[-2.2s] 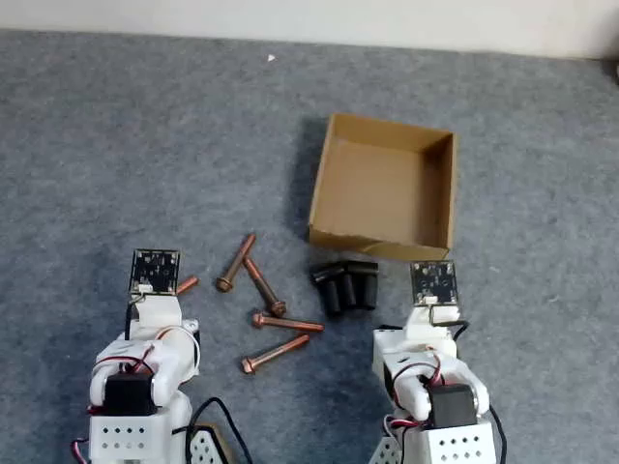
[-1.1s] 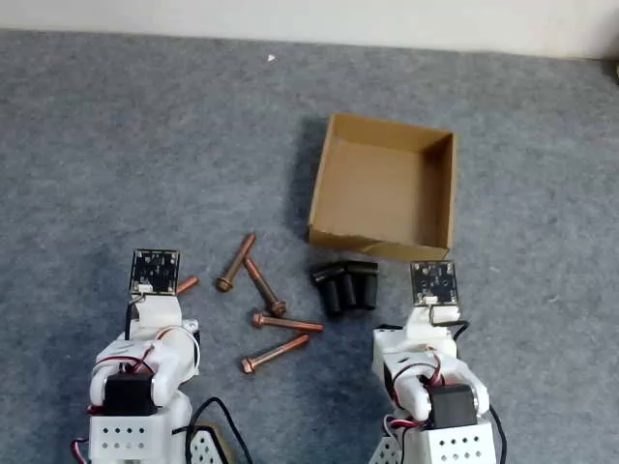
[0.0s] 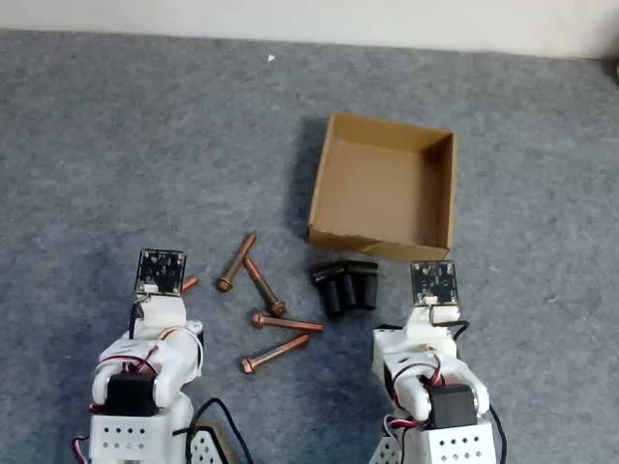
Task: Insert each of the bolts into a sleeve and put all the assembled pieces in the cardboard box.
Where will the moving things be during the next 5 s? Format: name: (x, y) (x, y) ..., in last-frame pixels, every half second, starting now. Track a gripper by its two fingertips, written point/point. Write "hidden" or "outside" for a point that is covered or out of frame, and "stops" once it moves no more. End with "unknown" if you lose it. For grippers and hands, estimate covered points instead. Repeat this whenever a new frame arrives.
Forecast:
left gripper: (166, 334)/(176, 334) (166, 332)/(176, 333) (166, 331)/(176, 332) (166, 331)/(176, 332) (166, 331)/(176, 332) (166, 331)/(176, 332) (165, 327)/(174, 328) (164, 320)/(174, 322) (174, 312)/(184, 317) (184, 304)/(194, 311) (207, 283)/(219, 291)
right gripper: (402, 338)/(412, 338) (405, 323)/(415, 323) (408, 309)/(419, 308) (391, 298)/(409, 298) (366, 294)/(390, 295) (362, 292)/(382, 292) (372, 291)/(390, 292) (387, 289)/(404, 292) (393, 290)/(410, 295) (399, 291)/(416, 297) (399, 291)/(416, 297)

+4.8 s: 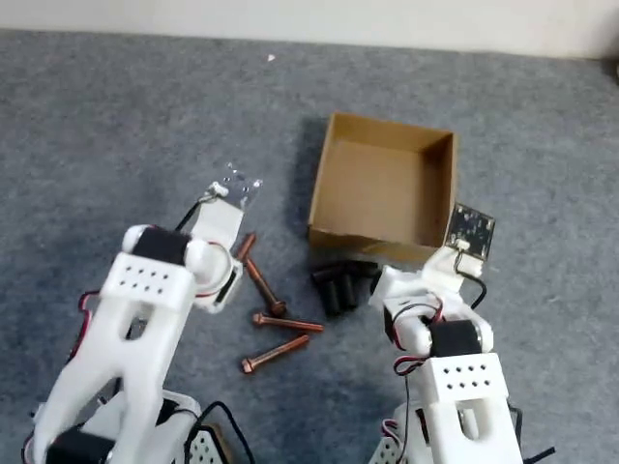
copper bolt: (265, 287) (265, 287) (265, 287) (265, 287) (266, 287) hidden hidden hidden (222, 190) (261, 212) (279, 215)
black sleeve: hidden hidden hidden hidden hidden hidden hidden (400, 257) (316, 260) (307, 248) (306, 249)
left gripper: (200, 286)/(212, 294) (222, 277)/(235, 289) (246, 273)/(255, 296) (257, 275)/(257, 307) (265, 278)/(262, 308) (272, 281)/(270, 294) (255, 241)/(259, 253) (223, 221)/(235, 228) (215, 183)/(235, 180) (254, 207)/(275, 203) (267, 209)/(286, 205)
right gripper: (399, 291)/(416, 297) (400, 291)/(417, 297) (404, 289)/(420, 296) (407, 288)/(424, 295) (407, 288)/(424, 295) (407, 288)/(424, 295) (410, 281)/(427, 288) (389, 252)/(409, 253) (302, 260)/(326, 252) (291, 248)/(316, 240) (292, 249)/(315, 239)

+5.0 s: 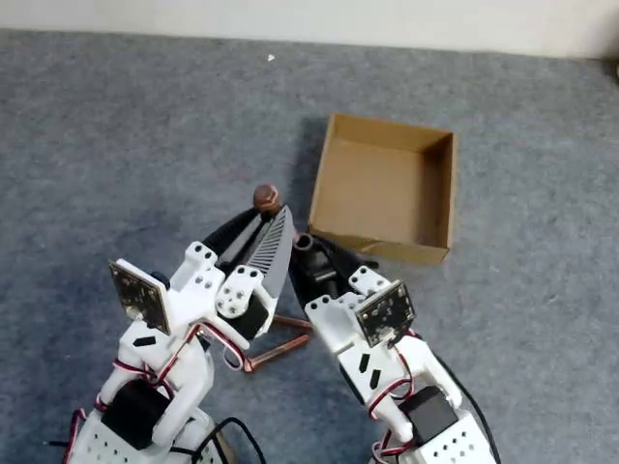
copper bolt: (279, 215) (280, 216) (282, 218) (284, 220) (285, 223) (288, 228) (300, 242) (317, 246) (339, 249) (370, 251) (401, 205)
black sleeve: (306, 249) (306, 250) (306, 250) (307, 251) (307, 253) (308, 255) (311, 257) (321, 254) (340, 253) (370, 255) (402, 208)
left gripper: (267, 209)/(286, 205) (269, 211)/(288, 207) (271, 213)/(290, 209) (272, 215)/(291, 211) (273, 218)/(292, 214) (277, 224)/(296, 220) (285, 240)/(308, 240) (278, 243)/(320, 258) (246, 245)/(290, 262) (175, 244)/(196, 245) (148, 245)/(159, 240)
right gripper: (292, 249)/(315, 239) (292, 250)/(316, 239) (293, 251)/(316, 240) (293, 252)/(316, 240) (294, 256)/(316, 243) (295, 258)/(316, 244) (299, 258)/(319, 244) (308, 250)/(331, 238) (326, 247)/(350, 238) (356, 252)/(383, 247) (390, 206)/(414, 204)

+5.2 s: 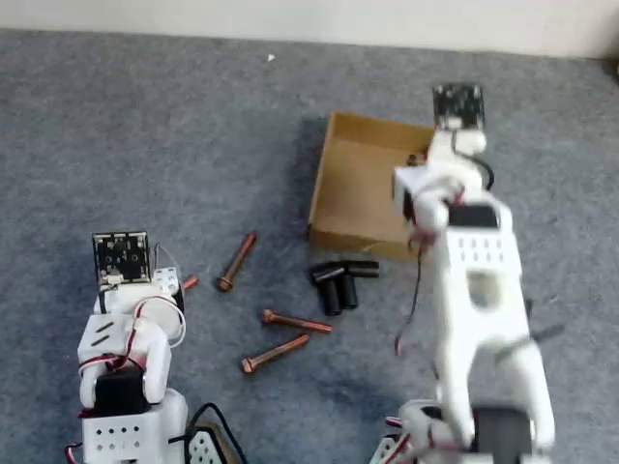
copper bolt: (416, 169) (415, 192) (418, 204) (425, 206) (432, 208) stops
black sleeve: (417, 170) hidden hidden hidden (433, 198) stops
black sleeve: (346, 291) (346, 291) (346, 291) (346, 291) (346, 291) (346, 291) (353, 292) (366, 295) hidden hidden hidden
black sleeve: (331, 298) (331, 298) (331, 298) (331, 298) (331, 298) (329, 298) (318, 301) stops
left gripper: (149, 246)/(160, 242) (150, 246)/(160, 242) (147, 247)/(158, 243) (142, 248)/(153, 244) (137, 248)/(149, 245) (137, 248)/(149, 245) (137, 248)/(149, 245) (138, 250)/(149, 246) (140, 270)/(154, 275) (143, 290)/(159, 304) (149, 293)/(168, 312)
right gripper: (406, 169)/(427, 167) (404, 183)/(431, 180) (390, 208)/(419, 204) (366, 243)/(393, 236) (343, 277)/(369, 268) (333, 293)/(358, 285) (341, 293)/(361, 287) (355, 292)/(374, 287) (363, 290)/(381, 286) (370, 289)/(388, 285) (374, 288)/(392, 284)

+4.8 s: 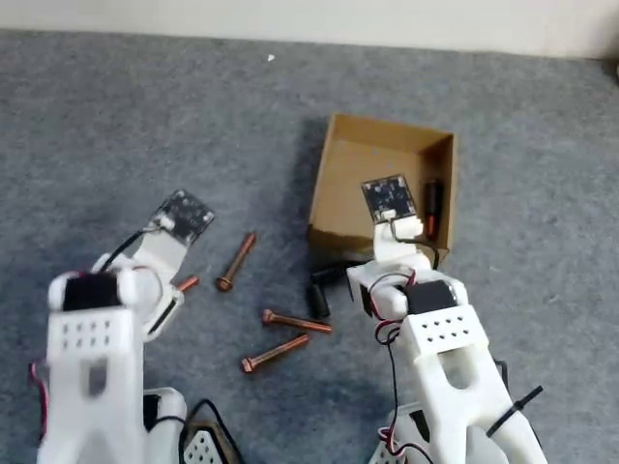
copper bolt: (169, 297) (169, 297) hidden (162, 278) (173, 267) (184, 263) (188, 261) stops
left gripper: (144, 301)/(161, 319) (155, 288)/(173, 307) (160, 285)/(175, 302) (155, 272)/(168, 275) (154, 262)/(165, 255) (154, 260)/(168, 241) (145, 243)/(166, 234) (148, 236)/(168, 247) (169, 234)/(178, 261) (184, 238)/(186, 272) (194, 252)/(196, 283)
right gripper: (374, 288)/(392, 284) (374, 288)/(392, 284) (374, 288)/(392, 284) (375, 288)/(392, 284) (378, 288)/(395, 284) (379, 288)/(397, 284) (379, 288)/(397, 284) (381, 288)/(398, 284) (386, 285)/(403, 282) stops

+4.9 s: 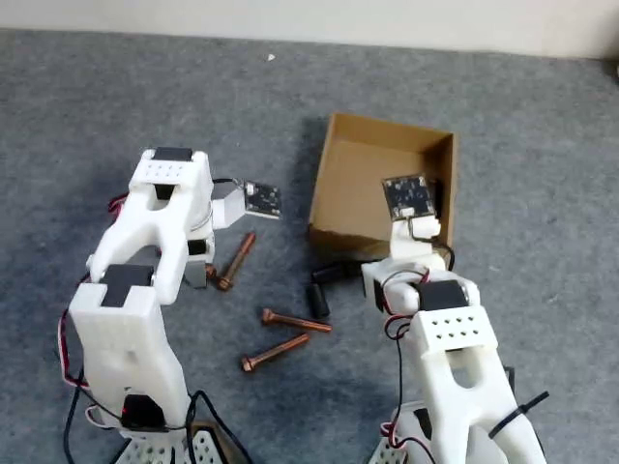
copper bolt: (190, 260) (184, 263) hidden hidden (249, 205) (300, 205) (318, 205) (329, 216) (334, 227) (336, 231) (343, 243)
black sleeve: hidden hidden hidden hidden (355, 265) (340, 264) (335, 260) (337, 262) (338, 262) (339, 263) hidden
left gripper: (194, 250)/(196, 286) (193, 257)/(193, 271) (183, 223)/(185, 236) (201, 199)/(215, 204) (236, 182)/(257, 182) (287, 182)/(309, 181) (306, 183)/(327, 182) (316, 193)/(338, 192) (326, 206)/(345, 206) (328, 210)/(347, 210) (334, 223)/(354, 224)
right gripper: (387, 284)/(404, 281) (387, 284)/(404, 281) (384, 270)/(402, 267) (361, 265)/(383, 260) (341, 264)/(366, 256) (327, 263)/(352, 254) (321, 259)/(346, 250) (322, 261)/(346, 250) (323, 261)/(347, 251) (325, 262)/(349, 251) (336, 244)/(359, 235)

